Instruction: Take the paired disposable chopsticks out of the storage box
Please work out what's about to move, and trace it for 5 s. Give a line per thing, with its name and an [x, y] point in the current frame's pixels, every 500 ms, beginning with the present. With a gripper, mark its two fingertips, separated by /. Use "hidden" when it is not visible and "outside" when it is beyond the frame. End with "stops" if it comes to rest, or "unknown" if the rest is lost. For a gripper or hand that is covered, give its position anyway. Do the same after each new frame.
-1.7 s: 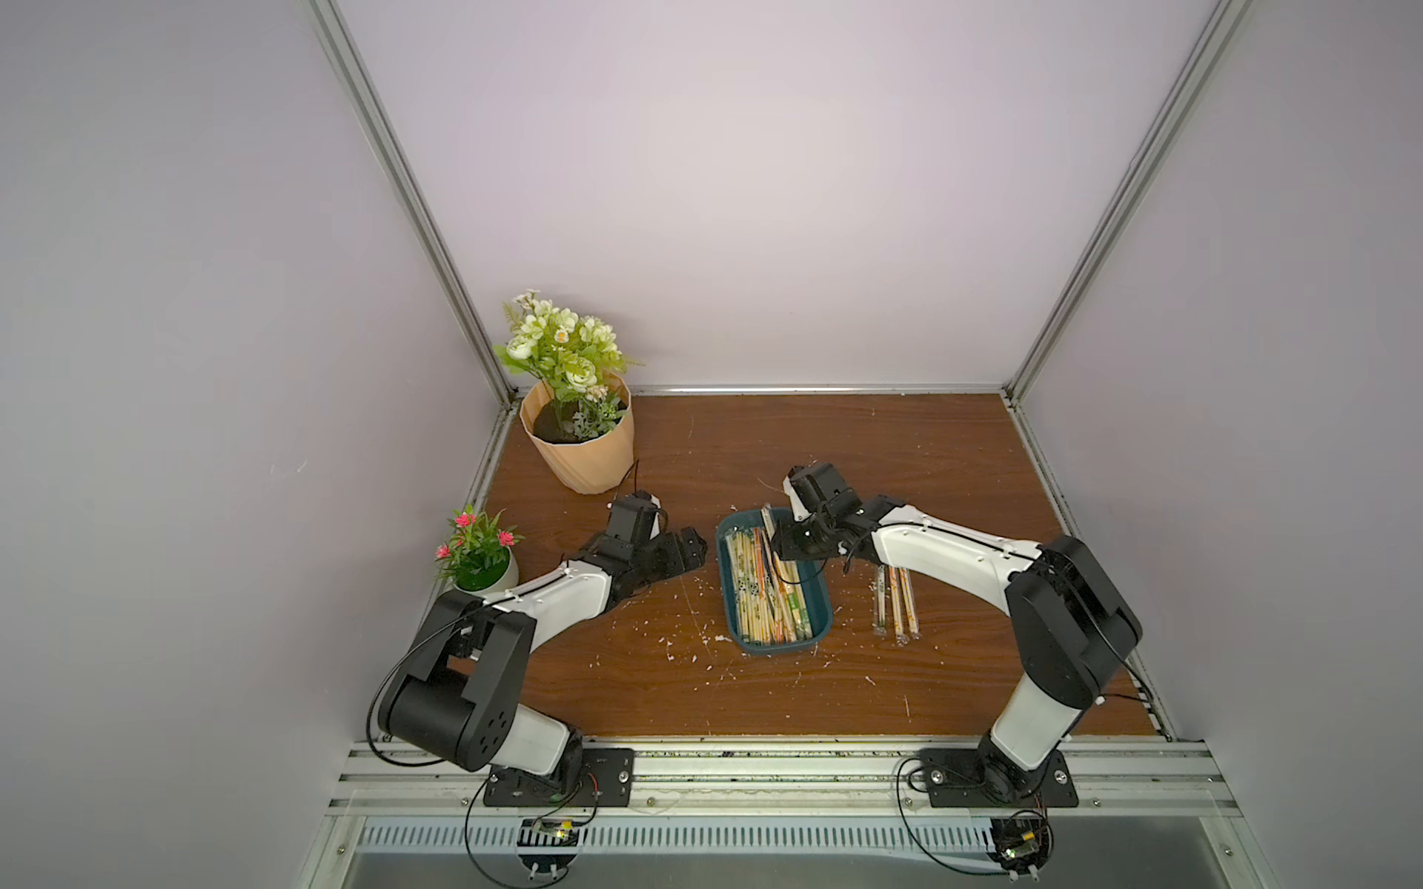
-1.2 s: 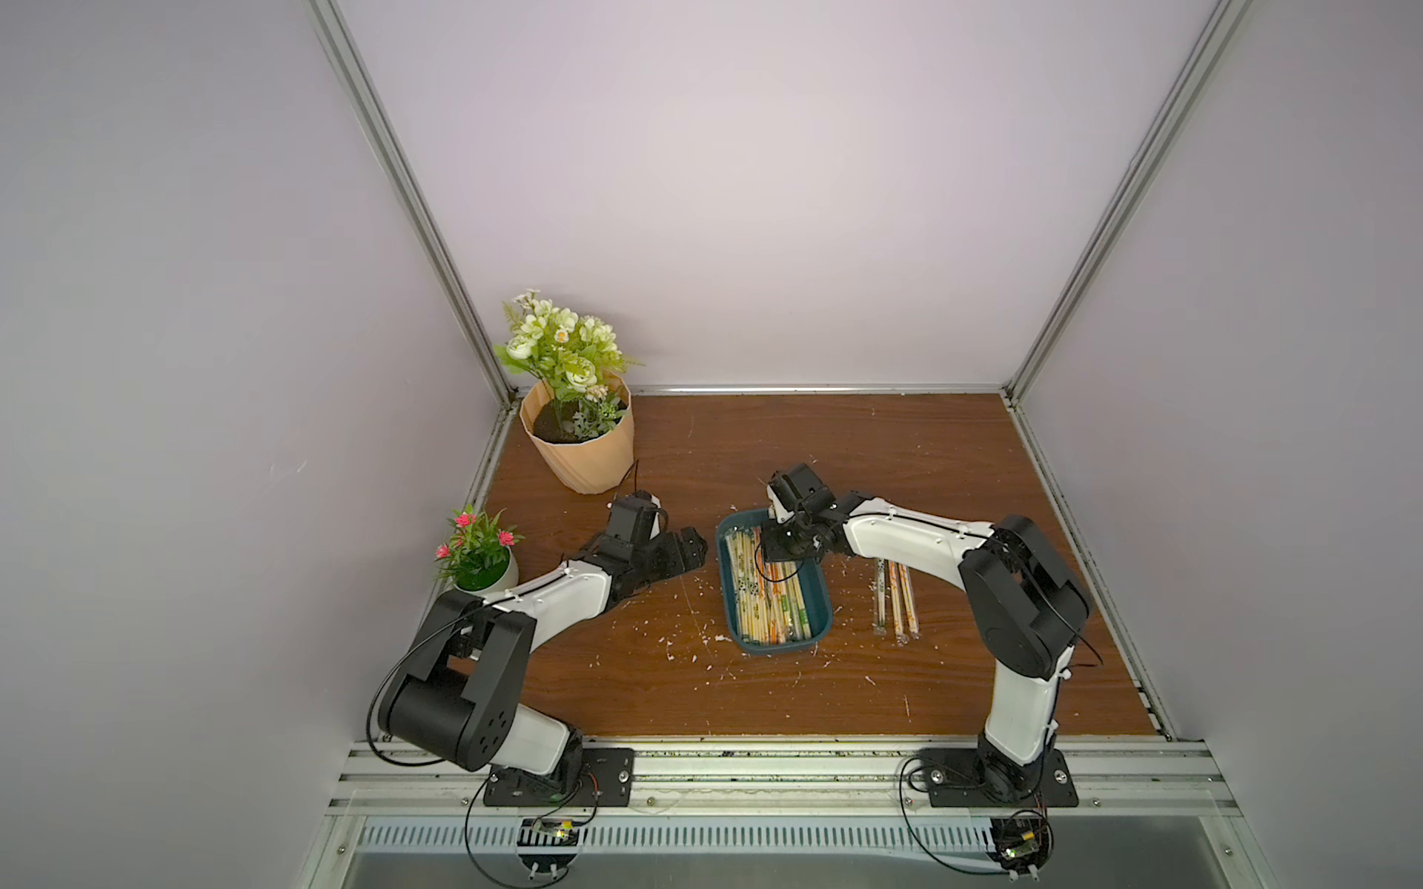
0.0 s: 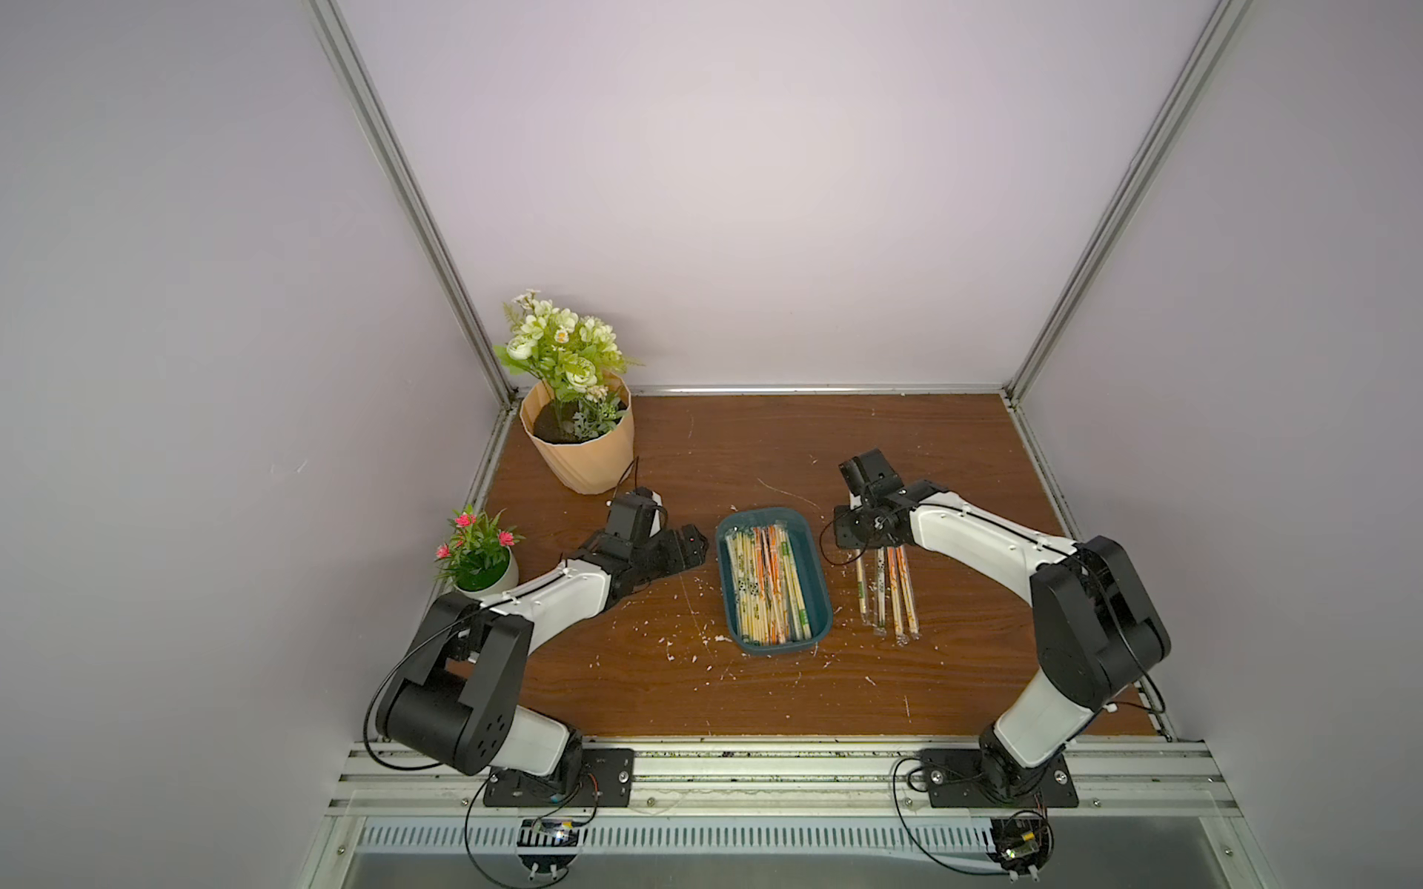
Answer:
red-printed wrapped chopstick pair: [776, 585] [776, 585] [776, 585] [776, 585] [776, 585] [776, 585] [776, 585] [782, 578] [802, 572] [831, 567] [854, 565]
robot's right gripper: [849, 530]/[851, 530] [856, 542]/[866, 542] [854, 529]/[868, 530] [791, 533]/[805, 532] [769, 570]/[783, 568] [765, 591]/[778, 588] [768, 594]/[773, 593] [778, 585]/[781, 585] [808, 541]/[811, 541] [847, 542]/[850, 542] [847, 566]/[852, 567]

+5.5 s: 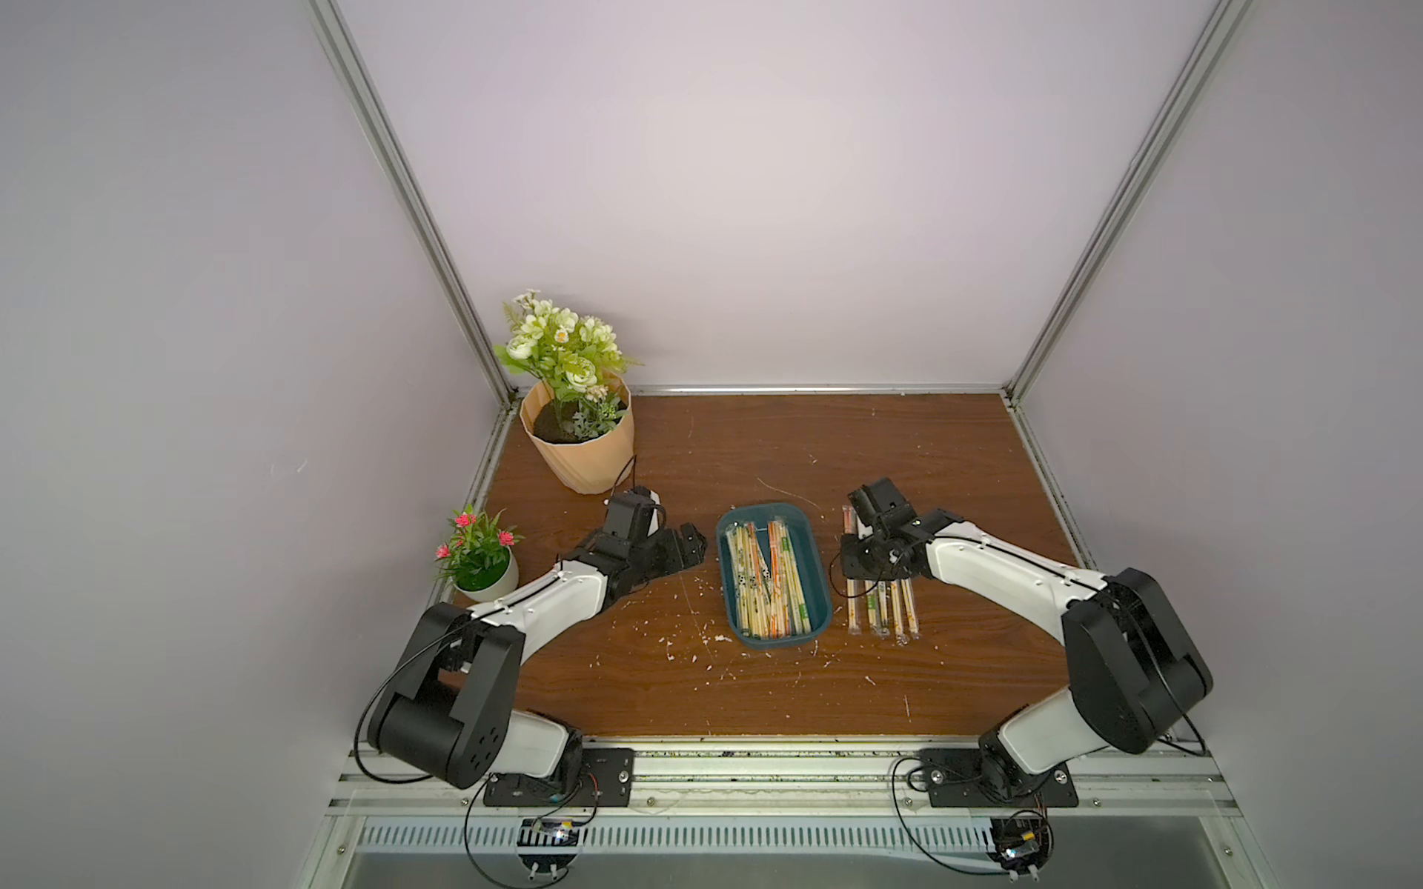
red-printed wrapped chopstick pair: [778, 578] [778, 578] [778, 578] [778, 578] [778, 578] [777, 578] [780, 575] [802, 560] [823, 545] [841, 538] [841, 561]
robot's right gripper: [844, 562]/[859, 562] [804, 522]/[824, 522] [770, 543]/[787, 541] [779, 553]/[789, 552] [768, 564]/[779, 562] [763, 571]/[774, 569] [764, 568]/[769, 567] [766, 561]/[769, 561] [786, 523]/[789, 523] [838, 529]/[841, 529] [836, 549]/[839, 549]

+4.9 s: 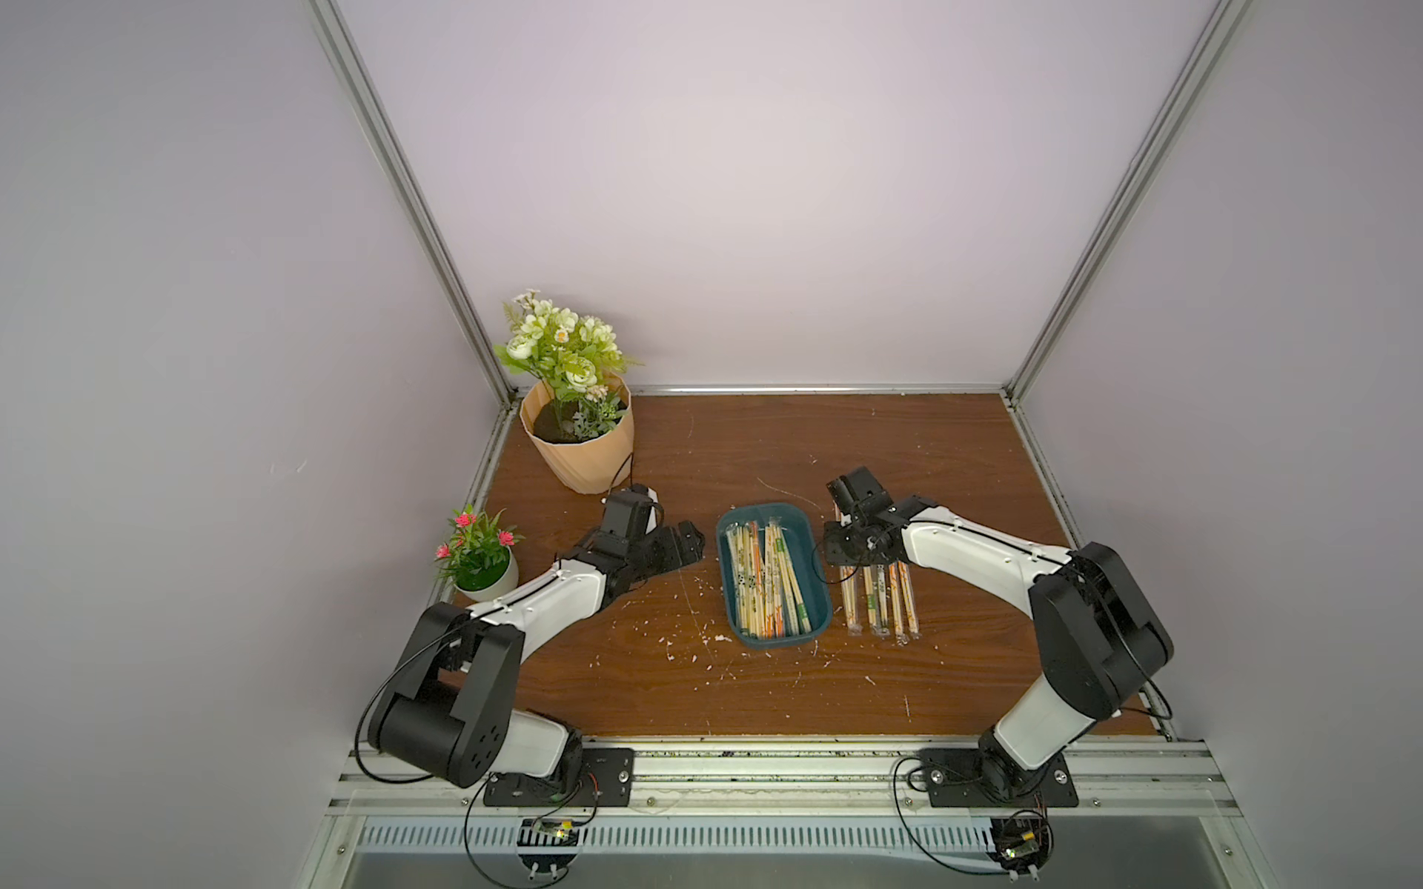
robot's right gripper: [837, 547]/[840, 547] [830, 549]/[844, 549] [808, 563]/[822, 562] [787, 533]/[803, 532] [755, 552]/[767, 550] [760, 564]/[769, 562] [758, 563]/[765, 562] [757, 564]/[765, 563] [761, 561]/[762, 561] [761, 547]/[773, 545] [764, 556]/[776, 554]

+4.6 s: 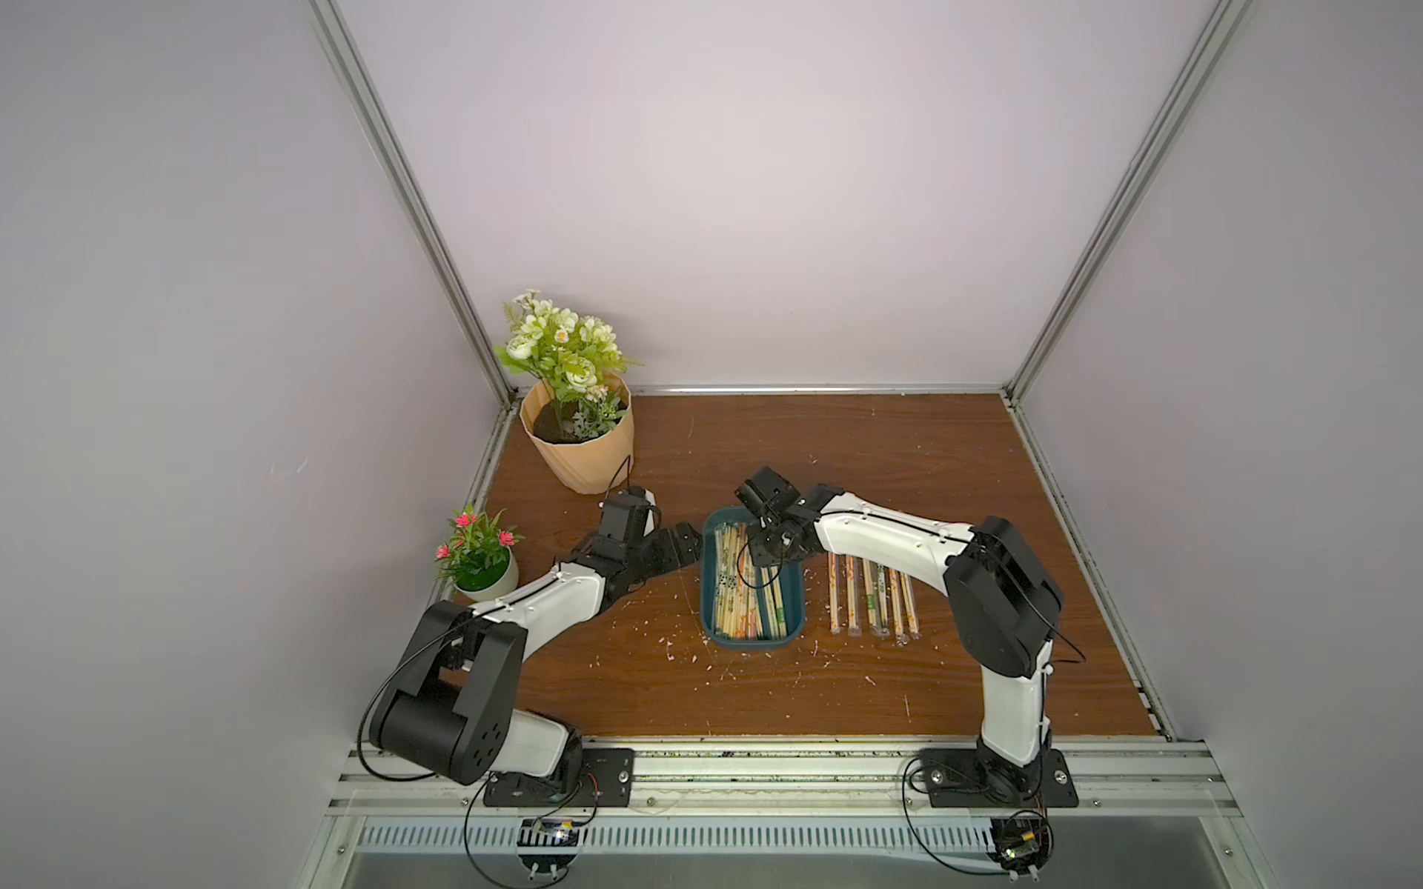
robot's right gripper: [763, 548]/[774, 546] [764, 554]/[775, 552] [762, 551]/[773, 549] [744, 536]/[757, 535] [720, 561]/[732, 559] [719, 568]/[729, 567] [724, 573]/[736, 571] [728, 573]/[734, 572] [729, 564]/[730, 564] [732, 561]/[744, 559] [737, 570]/[747, 568]

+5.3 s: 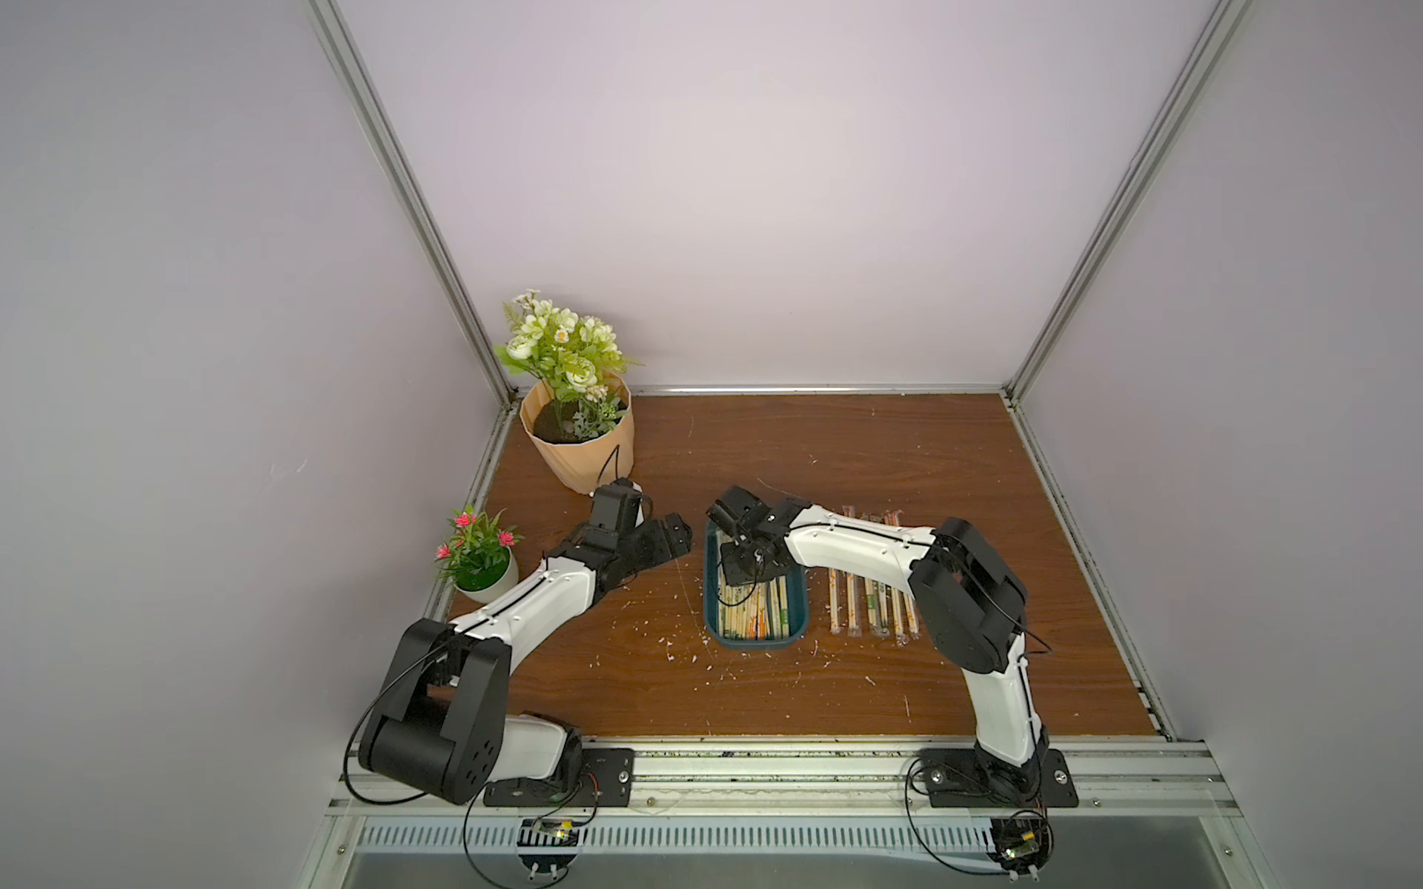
clear-wrapped pale chopstick pair: [740, 582] [740, 582] [740, 582] [740, 582] [739, 582] [736, 582] [734, 582] [734, 582] [734, 582] [724, 574] [698, 553]
robot's left gripper: [650, 551]/[691, 530] [650, 550]/[691, 530] [661, 540]/[701, 521] [723, 529]/[753, 520] [735, 545]/[759, 541] [734, 555]/[750, 554] [724, 556]/[736, 557] [724, 559]/[735, 560] [731, 560]/[733, 560] [731, 554]/[732, 555] [727, 525]/[729, 525]
robot's right gripper: [737, 570]/[744, 569] [740, 566]/[741, 566] [765, 548]/[765, 548] [808, 560]/[831, 561] [808, 582]/[830, 583] [793, 592]/[815, 592] stops

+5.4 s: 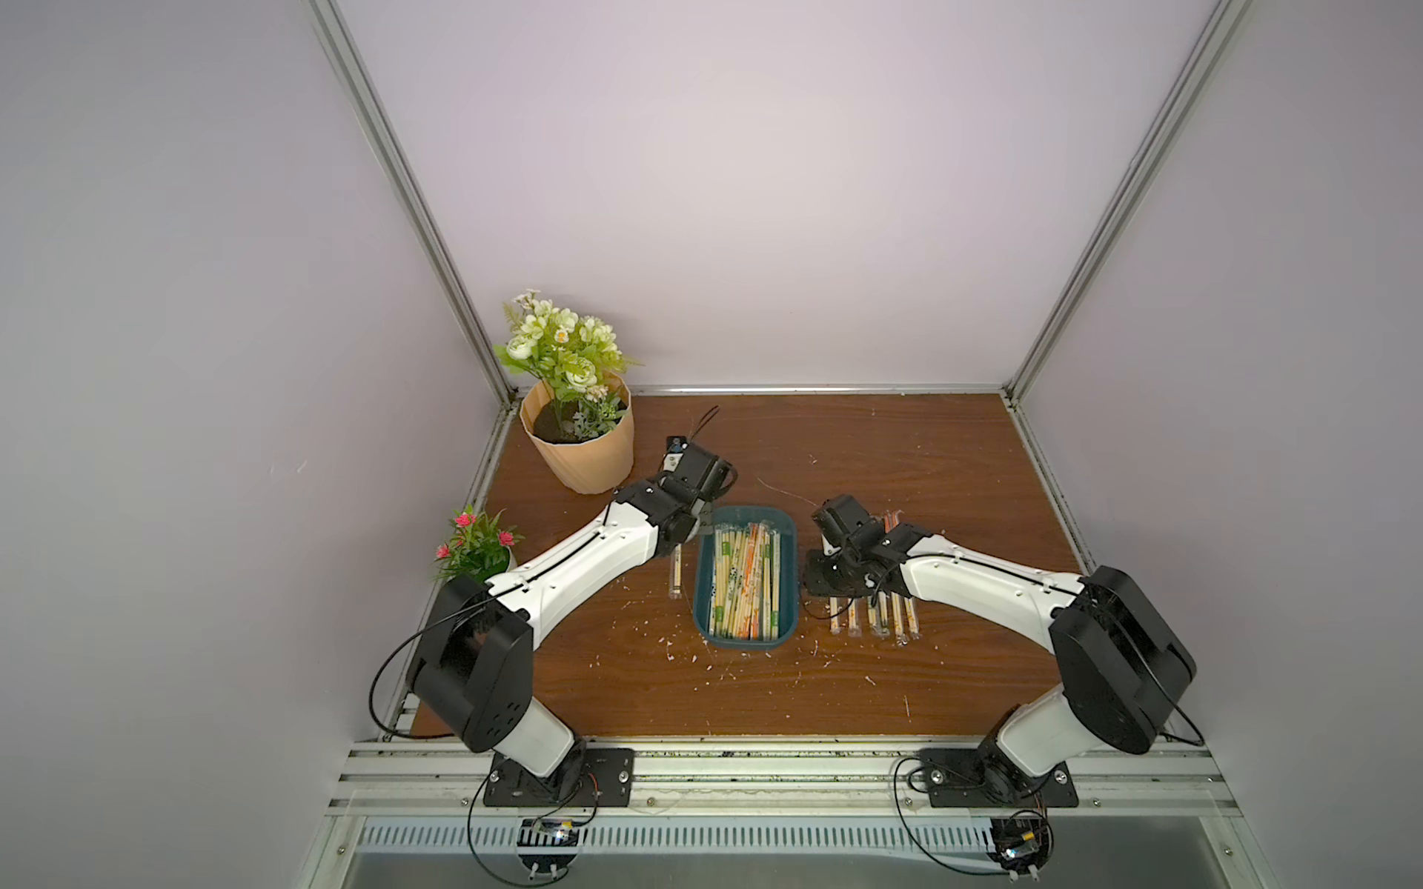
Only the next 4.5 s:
clear-wrapped pale chopstick pair: [678, 536] [663, 567] [678, 573] stops
robot's left gripper: [684, 510]/[685, 510] [668, 547]/[669, 547] [662, 545]/[685, 542] [709, 529]/[733, 529] [738, 551]/[749, 552] [736, 559]/[745, 559] [737, 560]/[746, 561] [743, 560]/[745, 560] [742, 560]/[744, 560] [740, 546]/[741, 546]

